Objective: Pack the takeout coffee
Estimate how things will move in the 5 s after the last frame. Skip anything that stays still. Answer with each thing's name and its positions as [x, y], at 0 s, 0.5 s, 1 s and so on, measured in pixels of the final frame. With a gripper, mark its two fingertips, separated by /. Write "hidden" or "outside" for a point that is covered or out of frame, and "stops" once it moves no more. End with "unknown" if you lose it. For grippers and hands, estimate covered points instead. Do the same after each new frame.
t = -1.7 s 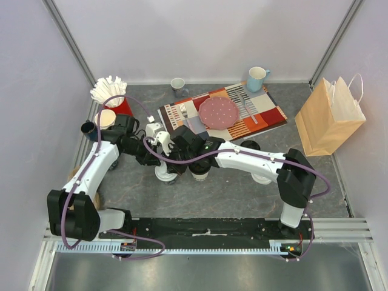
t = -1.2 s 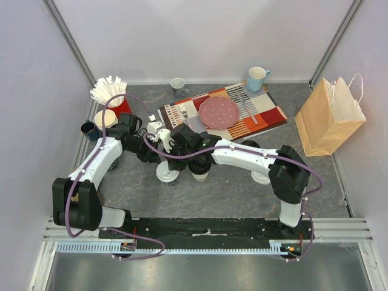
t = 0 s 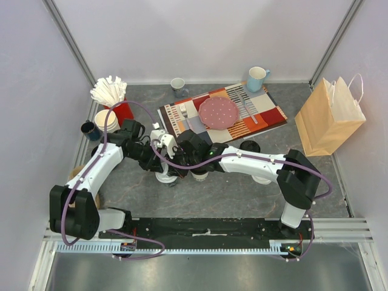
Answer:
black paper coffee cup: [169, 176] [169, 176] [169, 177] [169, 177] [169, 177] [169, 178] hidden hidden [165, 154] [163, 160] [163, 163]
robot's left gripper: [163, 171]/[163, 171] [163, 164]/[163, 164] [165, 170]/[165, 170] [163, 162]/[163, 162] [163, 170]/[163, 170] [162, 165]/[162, 165] [165, 166]/[165, 166] [165, 164]/[165, 164] [155, 148]/[163, 156] [156, 142]/[168, 152] [153, 146]/[163, 154]
robot's right gripper: [169, 173]/[169, 173] [166, 168]/[166, 168] [170, 173]/[170, 173] [168, 168]/[168, 168] [170, 174]/[170, 174] [169, 171]/[169, 171] [173, 175]/[173, 175] [177, 174]/[177, 174] [179, 170]/[179, 170] [169, 153]/[179, 143] [164, 157]/[173, 150]

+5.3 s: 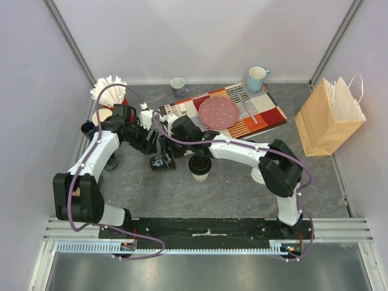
white plastic cup lid: hidden hidden [130, 131] [133, 131] [139, 116] [153, 120] [156, 125] [157, 127] [160, 135] [161, 129] [161, 128]
black paper coffee cup: [162, 163] [160, 158] [159, 155] [156, 156] [156, 177] [180, 183] [181, 183] hidden [181, 184] stops
robot's left gripper: [145, 143]/[156, 151] [134, 138]/[146, 145] [136, 132]/[143, 137] [141, 139]/[141, 139] [142, 114]/[142, 114] [154, 125]/[154, 125] [156, 130]/[156, 130] [156, 131]/[156, 131] [157, 140]/[157, 140] [157, 130]/[157, 130] [156, 129]/[156, 129]
robot's right gripper: [161, 157]/[171, 151] [161, 159]/[171, 153] [159, 158]/[166, 154] [162, 159]/[162, 159] [168, 182]/[168, 182] [189, 190]/[189, 190] [190, 193]/[186, 188] [179, 197]/[171, 182] [186, 139]/[195, 121] [162, 163]/[164, 147] [162, 152]/[165, 141]

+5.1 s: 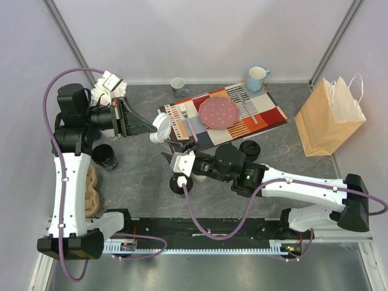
white plastic cup lid: [161, 128] [161, 128] [161, 129] [159, 128] [158, 128] [156, 129] [177, 147] [179, 148] stops
robot's left gripper: [156, 129]/[156, 129] [157, 129]/[157, 129] [157, 129]/[157, 129] [157, 129]/[157, 129] [156, 128]/[156, 128] [157, 126]/[157, 127] [150, 123]/[156, 121] [152, 131]/[161, 131] [166, 146]/[171, 146] [171, 148]/[173, 148] [168, 148]/[172, 148]
robot's right gripper: [161, 152]/[164, 140] [161, 150]/[164, 141] [164, 146]/[167, 136] [159, 144]/[161, 136] [158, 139]/[159, 137] [165, 145]/[165, 144] [179, 162]/[179, 162] [181, 154]/[181, 152] [189, 140]/[190, 138] [191, 141]/[192, 139] [190, 144]/[191, 142]

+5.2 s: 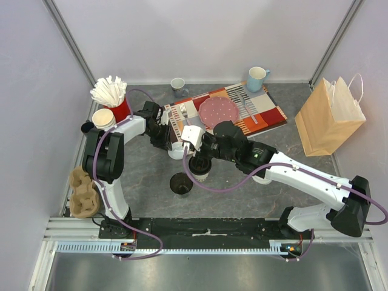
white plastic cup lid: [178, 150] [176, 143] [166, 132] [156, 144] [156, 154] [160, 163] [160, 167] [159, 167] [157, 166] [161, 162] [171, 164]
robot's left gripper: [168, 149]/[171, 149] [168, 140]/[168, 140] [146, 111]/[146, 111] [147, 146]/[147, 146] [153, 163]/[153, 163] [157, 171]/[157, 171] [157, 173]/[157, 173] [156, 172]/[156, 172] [155, 169]/[155, 169] [154, 166]/[156, 164] [146, 146]/[146, 153]
robot's right gripper: [191, 144]/[191, 142] [191, 141]/[195, 133] [190, 134]/[199, 117] [182, 153]/[184, 133] [173, 175]/[169, 157] [180, 175]/[174, 161] [176, 179]/[170, 168] [171, 175]/[167, 169] [167, 172]/[167, 172] [172, 170]/[172, 170] [183, 165]/[183, 165]

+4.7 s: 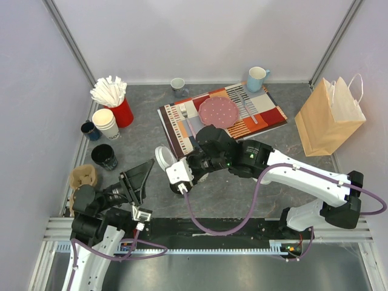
white plastic cup lid: [166, 159] [177, 169] hidden hidden hidden hidden hidden hidden hidden hidden hidden
robot's left gripper: [152, 160]/[154, 160] [132, 127]/[137, 142] [144, 151]/[155, 159] [158, 159]/[165, 162] [162, 160]/[169, 163] [165, 161]/[172, 163] stops
robot's right gripper: [175, 167]/[175, 167] [188, 176]/[188, 176] [187, 183]/[187, 183] [190, 187]/[190, 187] [189, 189]/[189, 189] [188, 186]/[188, 186] [189, 186]/[189, 186] [189, 186]/[189, 186] [189, 185]/[189, 185] [190, 185]/[188, 184] [192, 188]/[185, 182]

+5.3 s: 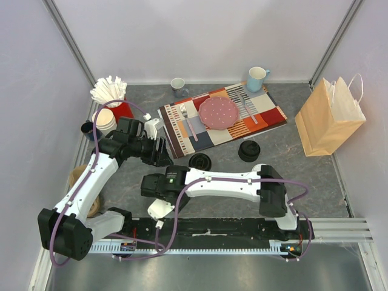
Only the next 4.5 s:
robot's left gripper: [164, 160]/[173, 163] [165, 164]/[174, 169] [166, 169]/[173, 174] [167, 172]/[173, 175] [168, 174]/[173, 177] stops
robot's right gripper: [191, 189]/[182, 181] [181, 175]/[183, 150] [186, 173]/[200, 165] [185, 175]/[193, 172] [179, 177]/[188, 172] [176, 176]/[183, 172] [173, 177]/[180, 171] [177, 185]/[177, 185] [173, 182]/[173, 182] [176, 183]/[176, 183]

